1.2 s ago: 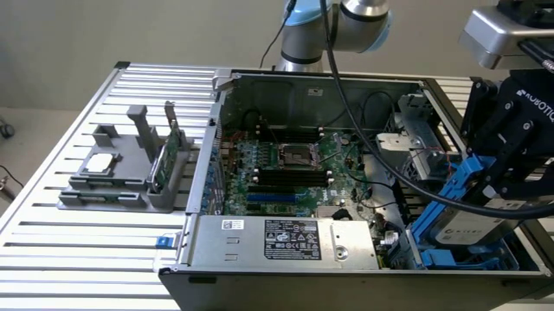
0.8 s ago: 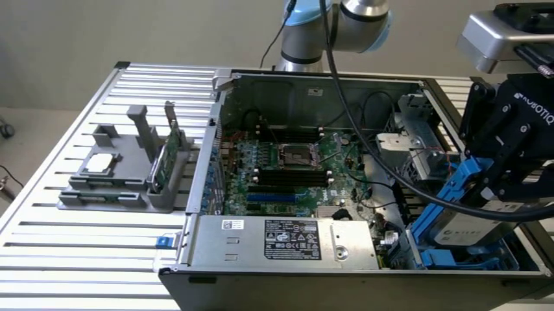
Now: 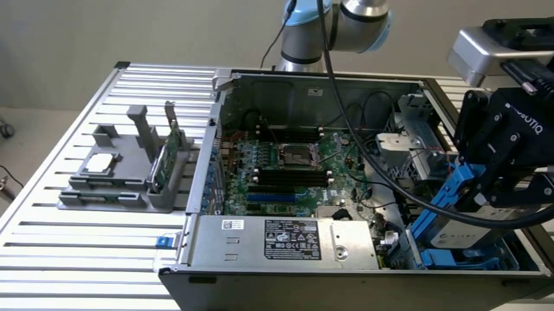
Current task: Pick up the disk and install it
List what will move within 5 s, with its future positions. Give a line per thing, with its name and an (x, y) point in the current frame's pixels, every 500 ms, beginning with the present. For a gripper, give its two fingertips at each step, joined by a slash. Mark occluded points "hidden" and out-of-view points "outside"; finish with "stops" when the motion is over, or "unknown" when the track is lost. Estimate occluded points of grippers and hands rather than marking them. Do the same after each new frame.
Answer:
hard disk in blue caddy: (477, 209) (474, 212) (471, 215) (469, 218) (465, 223) (462, 227) (459, 230) (456, 233) (451, 240) (445, 246) (443, 249)
gripper: (457, 198)/(467, 216) (454, 200)/(464, 219) (450, 204)/(459, 222) (446, 208)/(455, 226) (442, 212)/(450, 230) (438, 216)/(446, 233) (434, 219)/(442, 237) (431, 222)/(439, 239) (429, 224)/(436, 242) (427, 225)/(434, 243) (426, 223)/(436, 246)

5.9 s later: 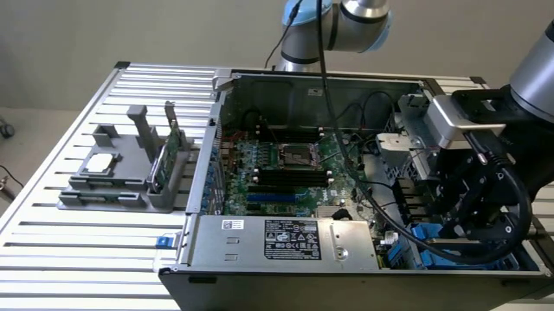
gripper: (437, 219)/(448, 242) (444, 221)/(454, 241) (454, 230)/(455, 232) (454, 233)/(454, 233) (456, 235)/(456, 235) (454, 238)/(455, 238) (453, 240)/(453, 240) (461, 233)/(461, 234) (470, 225)/(470, 226) (476, 220)/(476, 220) (472, 214)/(480, 226)

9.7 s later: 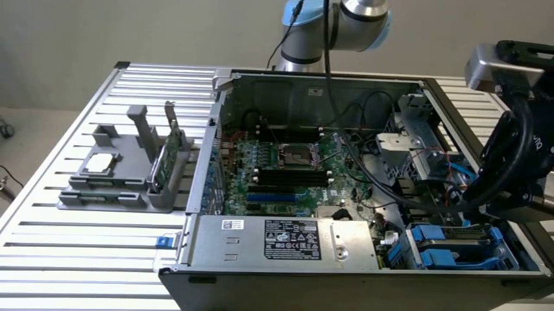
gripper: (474, 208)/(476, 227) (476, 207)/(476, 225) (480, 204)/(478, 222) (483, 202)/(480, 219) (486, 200)/(481, 216) (490, 198)/(482, 213) (492, 197)/(483, 210) (492, 198)/(485, 206) (494, 197)/(485, 204) stops

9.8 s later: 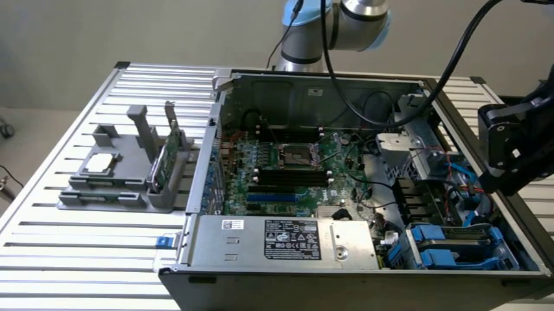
gripper: (506, 197)/(489, 195) (507, 197)/(489, 194) (507, 198)/(489, 193) (508, 198)/(489, 192) (508, 199)/(490, 192) (509, 199)/(490, 191) (509, 200)/(491, 191) (510, 200)/(491, 190) (510, 201)/(492, 190) (513, 202)/(495, 192) (513, 208)/(496, 197)

